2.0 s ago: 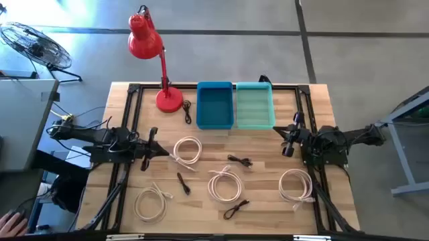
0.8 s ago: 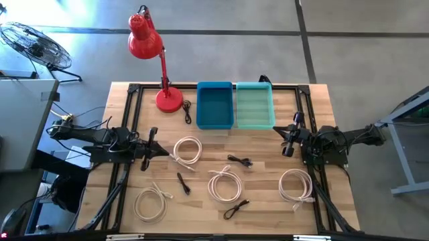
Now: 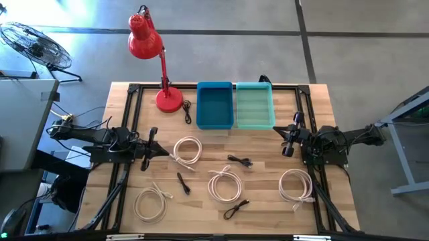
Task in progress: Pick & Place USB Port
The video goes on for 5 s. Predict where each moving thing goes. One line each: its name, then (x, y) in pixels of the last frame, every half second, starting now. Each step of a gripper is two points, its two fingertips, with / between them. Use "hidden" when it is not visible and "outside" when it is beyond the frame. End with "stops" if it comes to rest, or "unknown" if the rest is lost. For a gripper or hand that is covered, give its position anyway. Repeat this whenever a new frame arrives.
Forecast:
robot's left gripper: (169, 155)/(169, 155) (169, 155)/(169, 155) (170, 153)/(170, 153) (170, 151)/(170, 151) (171, 143)/(171, 143) (171, 136)/(171, 136) (171, 133)/(171, 133) (171, 133)/(171, 133) (171, 135)/(171, 135) stops
robot's right gripper: (273, 127)/(273, 127) (273, 127)/(273, 127) (273, 127)/(273, 127) (273, 127)/(273, 127) (275, 125)/(275, 125) (287, 105)/(287, 105) (284, 113)/(284, 113) (288, 122)/(289, 119) (284, 140)/(287, 131) (285, 148)/(289, 139) (284, 143)/(290, 135)

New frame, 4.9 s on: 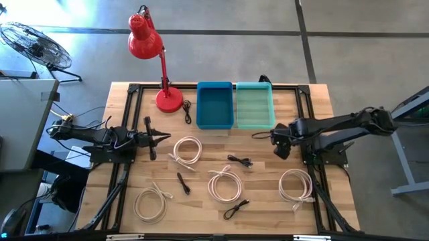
robot's left gripper: (171, 136)/(171, 136) (171, 136)/(171, 137) (171, 136)/(171, 137) (171, 137)/(171, 138) (171, 137)/(171, 138) (171, 137)/(171, 138) (171, 137)/(171, 138) (172, 140)/(172, 141) (165, 141)/(165, 142) (162, 138)/(162, 140) (164, 128)/(165, 138)
robot's right gripper: (283, 144)/(289, 136) (284, 144)/(292, 137) (284, 145)/(291, 138) (284, 145)/(292, 138) (283, 144)/(290, 138) (283, 149)/(289, 143) (284, 144)/(285, 144) (272, 145)/(272, 145) (254, 153)/(254, 153) (253, 153)/(253, 153) (247, 160)/(247, 160)

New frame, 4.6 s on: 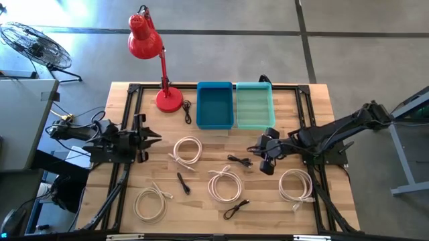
robot's left gripper: (162, 137)/(162, 140) (165, 130)/(165, 140) (183, 138)/(182, 148) (213, 149)/(211, 159) (218, 155)/(215, 165) (219, 155)/(215, 166) (226, 159)/(222, 169) (235, 166)/(230, 176) (237, 167)/(232, 177) (235, 172)/(234, 172) (234, 171)/(233, 171)
robot's right gripper: (254, 154)/(254, 154) (245, 162)/(245, 162) (242, 170)/(242, 170) (246, 179)/(246, 179) (248, 183)/(248, 183) (245, 179)/(245, 179) (244, 179)/(244, 179) (242, 179)/(242, 179) (242, 178)/(242, 178) (242, 178)/(242, 178) (242, 179)/(240, 175)

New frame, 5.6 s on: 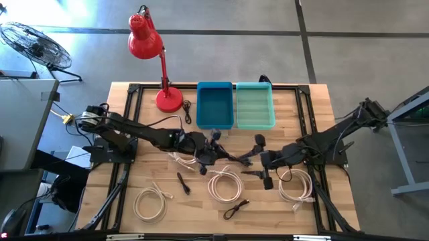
black USB cable: (231, 156) (217, 123) (218, 107) stops
coiled white cable: (296, 187) (296, 187) (296, 187) (296, 187) (296, 187) (296, 187) (296, 187) (296, 187) (293, 185) (278, 175) (252, 178)
robot's left gripper: (228, 155)/(228, 155) (216, 120)/(216, 120) (212, 104)/(212, 105) (217, 105)/(217, 107) (216, 104)/(215, 112) (211, 137)/(207, 145) (210, 149)/(205, 158) (210, 148)/(206, 157) (210, 148)/(207, 157) (211, 145)/(207, 154) (225, 150)/(219, 157)
robot's right gripper: (241, 171)/(239, 158) (248, 149)/(250, 137) (248, 149)/(250, 138) (249, 150)/(251, 139) (251, 151)/(252, 141) (258, 165)/(258, 156) (279, 174)/(281, 168) (286, 190)/(290, 184) (283, 195)/(285, 189) (269, 184)/(269, 184) (249, 194)/(249, 194)

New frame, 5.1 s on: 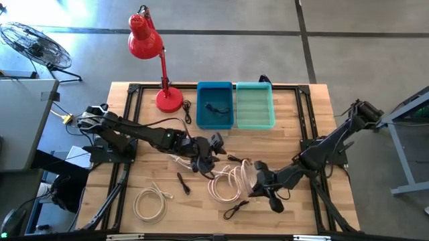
coiled white cable: (247, 179) (242, 176) (241, 173) (241, 172) (242, 171) (241, 173) (240, 174) (239, 174) (237, 172) (230, 157) (222, 138)
robot's left gripper: (226, 153)/(220, 159) (227, 159)/(221, 166) (234, 163)/(229, 171) (238, 156)/(234, 164) (240, 156)/(236, 164) (240, 152)/(236, 161) (240, 162)/(236, 169) (241, 166)/(236, 173) (242, 165)/(241, 167) (235, 151)/(235, 152) (224, 135)/(223, 135)
robot's right gripper: (248, 197)/(248, 196) (246, 194)/(246, 194) (241, 189)/(241, 189) (242, 189)/(241, 189) (242, 190)/(242, 189) (243, 191)/(243, 191) (243, 192)/(243, 192) (241, 190)/(241, 190) (241, 189)/(241, 188) (241, 185)/(239, 178) (246, 182)/(245, 175)

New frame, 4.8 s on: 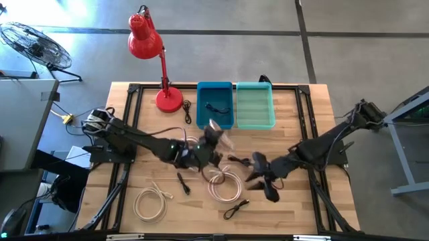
coiled white cable: (221, 137) (223, 140) (228, 155) (233, 160) (233, 158) (232, 158) (232, 158) (232, 158) (233, 155) (238, 143) (249, 118)
robot's left gripper: (223, 133)/(223, 134) (224, 135)/(224, 135) (231, 147)/(231, 148) (238, 148)/(238, 149) (237, 145)/(237, 146) (237, 146)/(236, 147) (237, 146)/(237, 147) (237, 146)/(236, 147) (234, 148)/(233, 151) (219, 149)/(216, 154) (198, 160)/(198, 163)
robot's right gripper: (246, 186)/(244, 179) (250, 181)/(248, 174) (246, 174)/(244, 167) (243, 175)/(240, 167) (248, 174)/(246, 166) (248, 179)/(245, 170) (238, 183)/(234, 172) (235, 172)/(234, 171) (235, 172)/(235, 172) (237, 162)/(237, 161) (246, 121)/(246, 120)

